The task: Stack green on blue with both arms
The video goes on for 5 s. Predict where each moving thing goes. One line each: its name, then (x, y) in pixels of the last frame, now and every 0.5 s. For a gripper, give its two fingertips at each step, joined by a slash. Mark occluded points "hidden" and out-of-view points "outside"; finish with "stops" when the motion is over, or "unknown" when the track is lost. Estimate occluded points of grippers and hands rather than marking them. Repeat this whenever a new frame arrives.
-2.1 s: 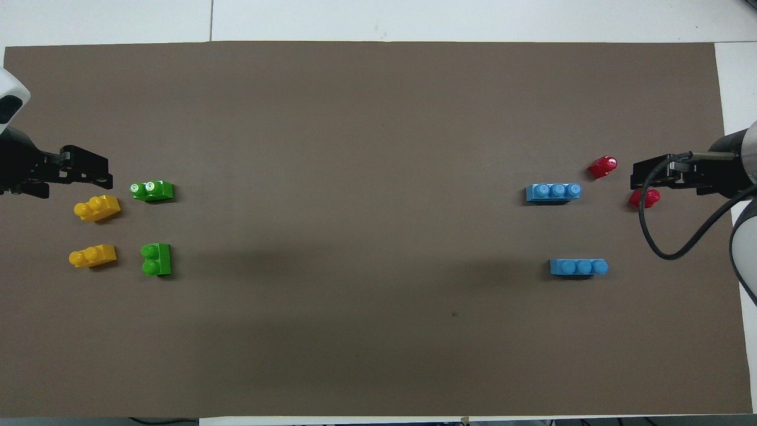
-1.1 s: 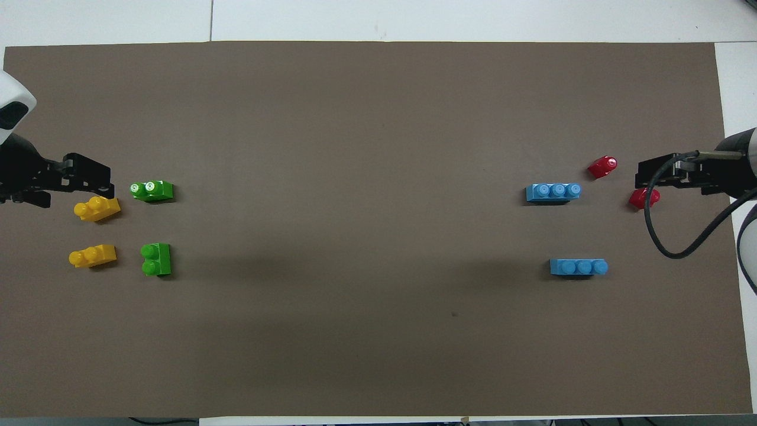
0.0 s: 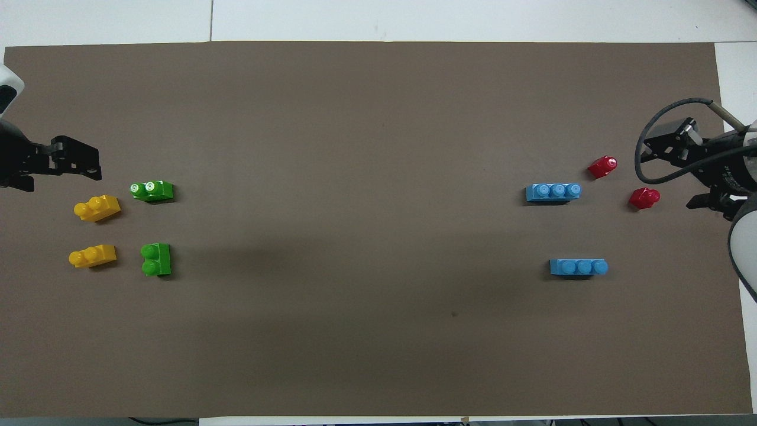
green brick: (156, 259) (156, 259) (156, 259) (156, 259) (156, 259) (156, 259) (156, 259) (157, 259) (147, 238) (157, 219) (167, 217)
robot's left gripper: (93, 173)/(29, 183) (113, 199)/(57, 205) (137, 221)/(86, 225) (155, 237)/(108, 241) (166, 244)/(121, 248) (171, 249)/(131, 253) (169, 252)/(141, 255) (163, 253)/(147, 254) (153, 231)/(136, 234) (162, 208)/(146, 214) (172, 205)/(156, 213)
robot's right gripper: (691, 199)/(644, 157) (667, 216)/(636, 164) (660, 218)/(644, 163) (619, 201)/(610, 152) (609, 202)/(601, 157) (591, 208)/(583, 165) (582, 213)/(575, 172) (578, 214)/(572, 173) (562, 212)/(556, 172) stops

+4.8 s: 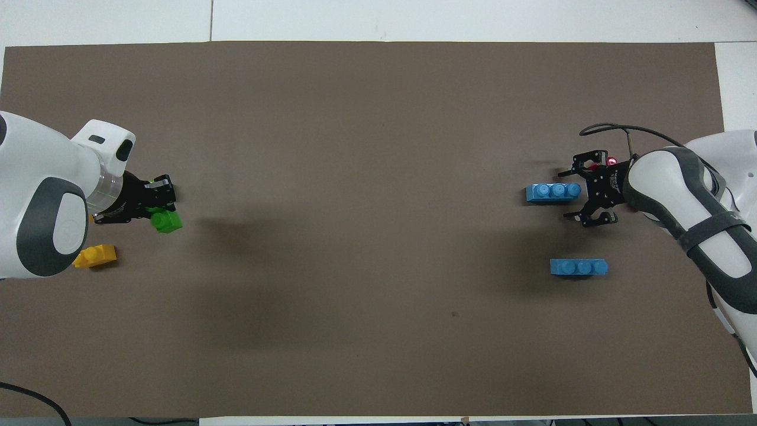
green brick: (163, 218) (175, 216) (184, 211) (184, 211) (186, 210) (196, 207) (229, 195) (275, 189) (307, 182) (332, 176) (348, 177)
long blue brick: (554, 193) (553, 192) (543, 176) (457, 179) (393, 185) (367, 194) stops
robot's left gripper: (169, 205)/(153, 212) (178, 203)/(163, 212) (187, 198)/(174, 209) (188, 197)/(175, 209) (187, 197)/(174, 209) (196, 194)/(185, 208) (225, 184)/(219, 200) (271, 179)/(267, 196) (316, 170)/(313, 187) (323, 169)/(325, 186) (344, 170)/(347, 186)
robot's right gripper: (566, 213)/(560, 175) (561, 201)/(560, 185) (552, 183)/(551, 167) (471, 176)/(468, 160) (401, 194)/(400, 178) (380, 202)/(380, 187) stops

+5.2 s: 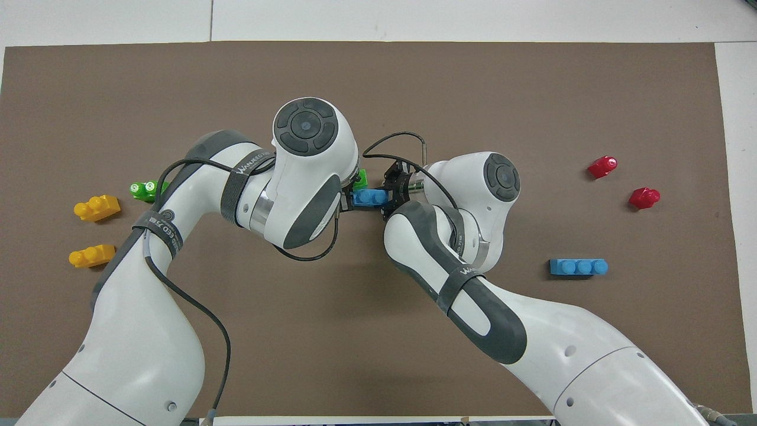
green brick: (351, 179) (353, 180) (361, 187) stops
robot's left gripper: (344, 173)/(346, 188) (345, 174)/(348, 190) (354, 181)/(356, 197) (352, 185)/(354, 200) (352, 185)/(353, 201) (353, 185)/(353, 201) (342, 176)/(343, 218) (316, 152)/(311, 199) (242, 139)/(224, 187) (166, 142)/(132, 185) (121, 172)/(70, 204)
robot's right gripper: (378, 205)/(378, 190) (378, 205)/(379, 190) (379, 205)/(379, 190) (379, 205)/(379, 190) (378, 205)/(379, 190) (378, 205)/(379, 190) (379, 205)/(379, 190) (379, 205)/(379, 190) (382, 206)/(383, 185) (394, 208)/(398, 172) (426, 194)/(429, 156)

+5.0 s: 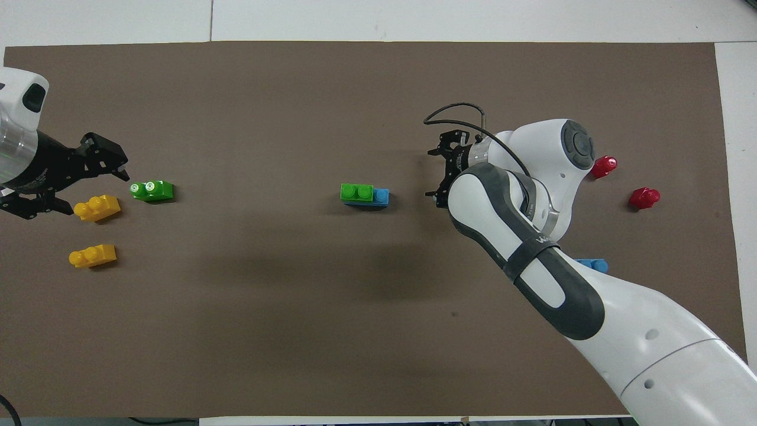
robot's left gripper: (121, 175)/(68, 206) (137, 207)/(81, 228) (136, 213)/(78, 230) (137, 207)/(80, 224) (112, 201)/(50, 213) (105, 201)/(41, 210) (99, 201)/(36, 208) (100, 201)/(37, 209) (100, 201)/(37, 209) (101, 209)/(38, 216) (104, 211)/(41, 217)
robot's right gripper: (428, 192)/(430, 154) (503, 182)/(479, 143) (615, 179)/(568, 154) (670, 188)/(610, 184) (689, 189)/(627, 188) (701, 188)/(637, 188) (708, 190)/(645, 187) (706, 190)/(643, 187) stops

